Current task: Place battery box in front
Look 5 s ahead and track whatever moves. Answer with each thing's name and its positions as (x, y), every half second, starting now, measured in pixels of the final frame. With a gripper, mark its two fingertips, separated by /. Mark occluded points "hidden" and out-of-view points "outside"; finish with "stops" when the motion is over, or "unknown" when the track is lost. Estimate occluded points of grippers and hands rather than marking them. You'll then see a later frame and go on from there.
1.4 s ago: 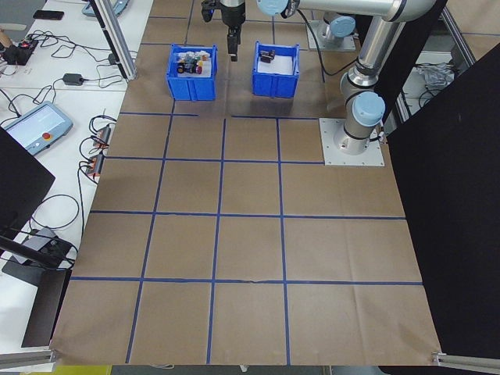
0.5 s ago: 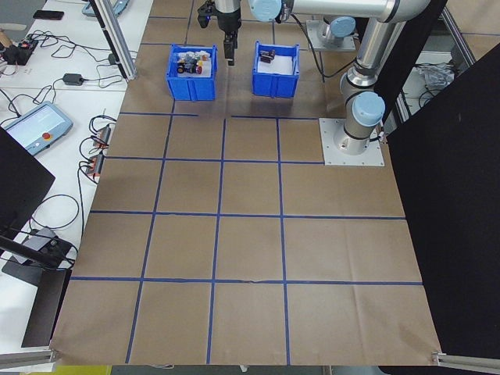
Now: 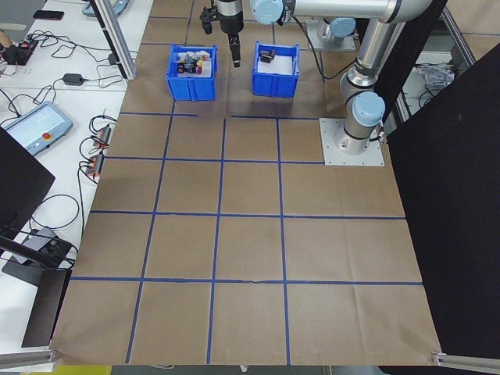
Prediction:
blue bin with colourful buttons: (191, 73) (191, 73) (191, 73) (191, 73) (191, 73) (191, 73) (191, 73) (191, 72) (187, 69) (184, 59) (187, 28)
blue bin with black battery: (276, 70) (276, 70) (276, 70) (276, 70) (276, 70) (276, 70) (276, 70) (276, 70) (276, 70) (272, 72) (257, 76)
left gripper: outside outside outside (201, 7)/(218, 14) (200, 27)/(220, 32) (200, 46)/(221, 49) (199, 60)/(220, 62) (198, 67)/(217, 69) (200, 63)/(211, 64) (201, 59)/(206, 60) outside
right gripper: (234, 59)/(237, 67) (250, 54)/(260, 61) (266, 48)/(282, 55) (279, 46)/(300, 52) (285, 50)/(306, 55) (292, 54)/(311, 58) (294, 59)/(313, 62) (294, 64)/(311, 65) (293, 65)/(304, 66) (290, 67)/(295, 68) (277, 71)/(282, 72)

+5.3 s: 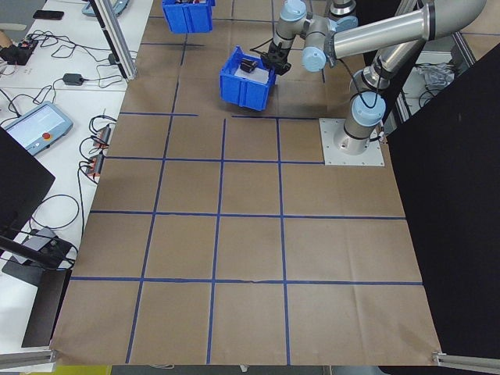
blue bin with colourful buttons: (188, 8) (201, 5) (214, 2) (222, 2) (230, 2) (237, 2) (243, 9) (249, 16) (254, 29) (260, 41) (261, 51)
blue bin with black battery: (248, 79) (226, 75) (205, 70) (197, 69) (193, 69) (189, 69) (191, 70) stops
left gripper: outside outside outside outside outside outside outside (264, 8)/(269, 8) (271, 19)/(276, 20) (278, 32)/(283, 33) (279, 41)/(283, 42)
right gripper: (270, 73)/(274, 75) (247, 69)/(252, 71) (225, 66)/(230, 67) (216, 62)/(221, 64) (211, 59)/(215, 60) (206, 55)/(211, 57) (207, 47)/(219, 53) (211, 43)/(227, 52) (224, 51)/(231, 63) (234, 57)/(235, 65) (236, 56)/(237, 64)

